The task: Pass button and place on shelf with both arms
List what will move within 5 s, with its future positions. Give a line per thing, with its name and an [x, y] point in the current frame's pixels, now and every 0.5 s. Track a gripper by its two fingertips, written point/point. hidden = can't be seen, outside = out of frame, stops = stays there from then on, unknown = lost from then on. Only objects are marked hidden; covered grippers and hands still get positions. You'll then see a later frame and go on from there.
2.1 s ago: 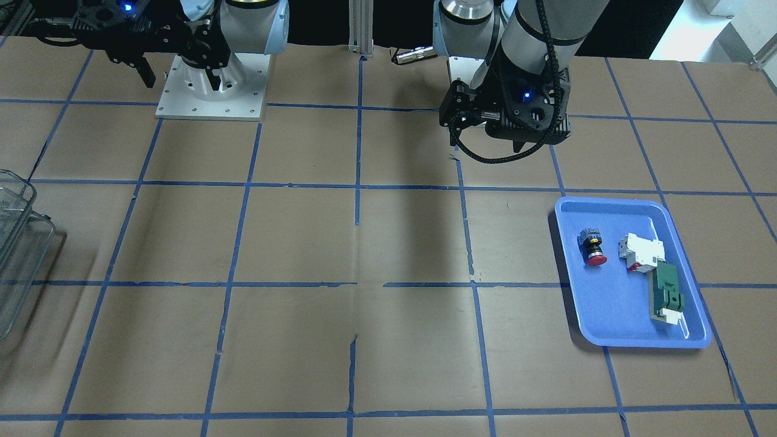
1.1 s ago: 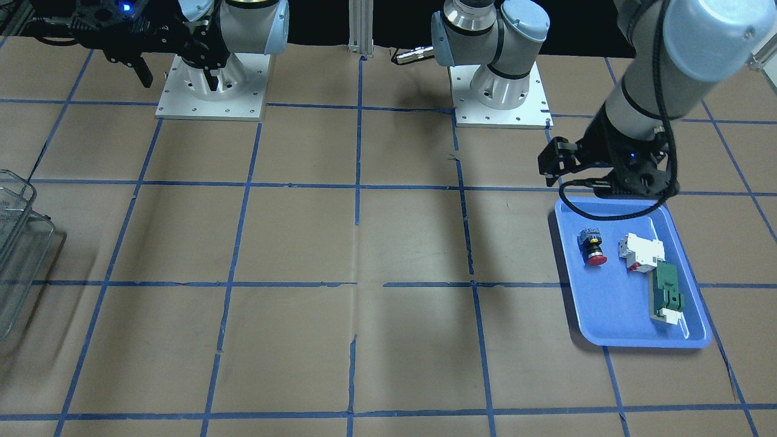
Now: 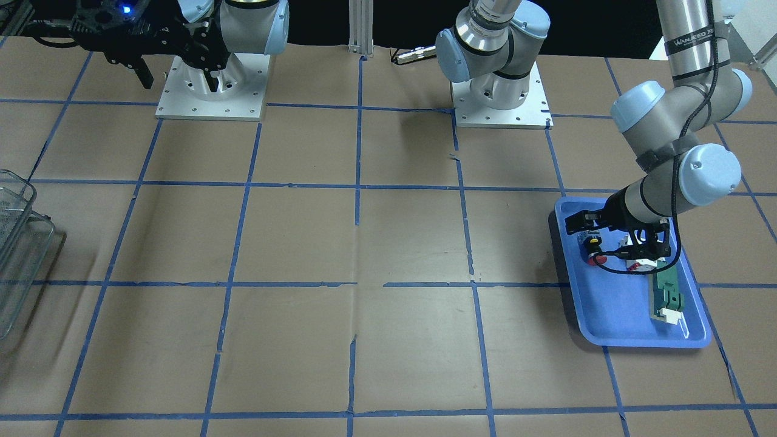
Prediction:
red push button: [592, 246] [592, 246] [592, 246] [594, 249] [587, 259] [508, 254] [429, 232] [355, 197] [316, 195] [280, 193] [252, 185]
robot's left gripper: [604, 231]/[566, 234] [599, 233]/[565, 236] [593, 236]/[569, 237] [592, 240]/[578, 239] [601, 251]/[588, 244] [546, 260]/[535, 247] [447, 243]/[441, 225] [379, 210]/[374, 192] [354, 217]/[348, 199] [304, 209]/[301, 191] [272, 206]/[272, 189]
robot's right gripper: [213, 89]/[152, 85] [214, 91]/[154, 88] [213, 97]/[154, 93] [208, 100]/[150, 96] [205, 107]/[148, 98] [193, 116]/[141, 101] [216, 118]/[177, 101] [199, 132]/[187, 108] [193, 152]/[195, 119] [201, 182]/[208, 142] [196, 203]/[210, 158]

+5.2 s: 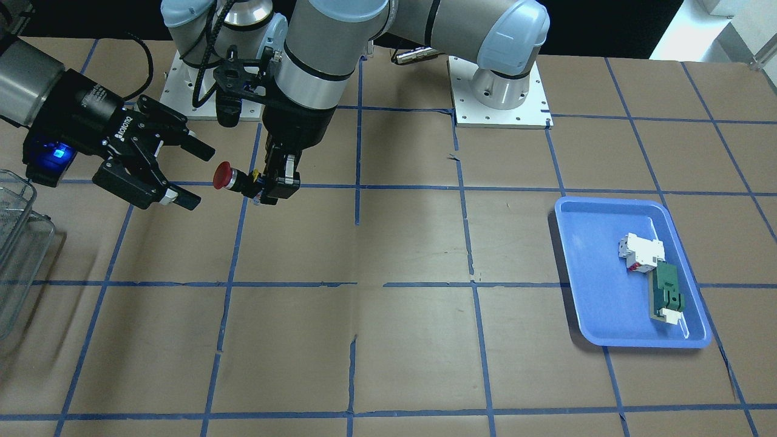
robot's right gripper: [198, 204]/[212, 158] [210, 203]/[222, 157] [227, 200]/[235, 154] [230, 198]/[237, 152] [232, 196]/[240, 150] [234, 196]/[241, 149] [241, 194]/[246, 148] [248, 193]/[252, 146] [248, 193]/[252, 147] [251, 193]/[254, 148] [258, 186]/[260, 156]

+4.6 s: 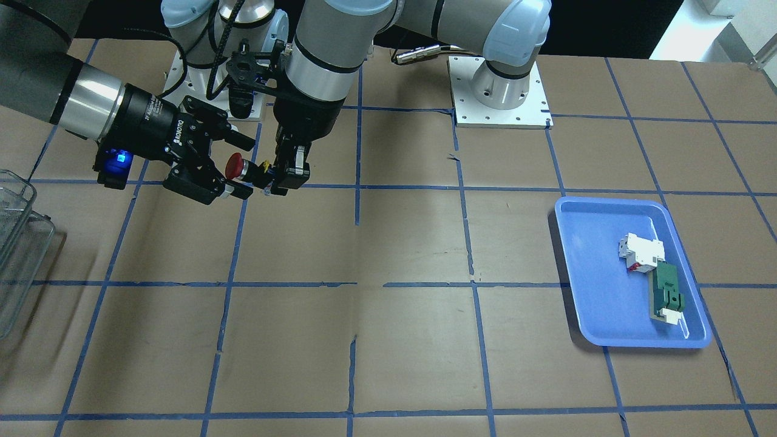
red push button: [249, 172] [249, 170] [249, 167] [249, 164] [229, 167] [183, 168] [76, 167] [8, 166] hidden hidden hidden
robot's left gripper: [276, 195]/[276, 179] [276, 194]/[275, 178] [275, 193]/[275, 177] [278, 197]/[277, 175] [306, 209]/[299, 162] [394, 197]/[364, 151] [495, 156]/[445, 125] [548, 148]/[487, 139] [556, 149]/[496, 149] [551, 148]/[491, 146] [550, 146]/[491, 144]
robot's right gripper: [251, 193]/[254, 149] [259, 184]/[260, 158] [260, 180]/[261, 161] [259, 179]/[260, 162] [251, 181]/[251, 164] [202, 184]/[199, 170] [92, 175]/[81, 166] outside outside outside outside

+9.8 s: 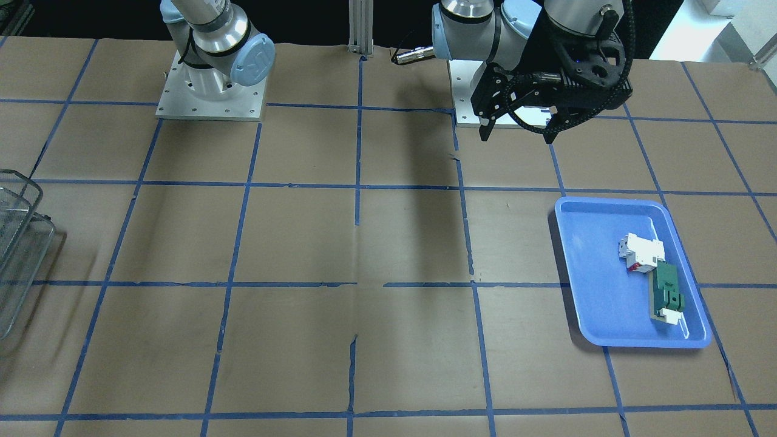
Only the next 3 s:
robot's right gripper: outside outside outside [85, 157]/[18, 150] [191, 132]/[134, 130] [212, 141]/[153, 138] [201, 147]/[139, 142]

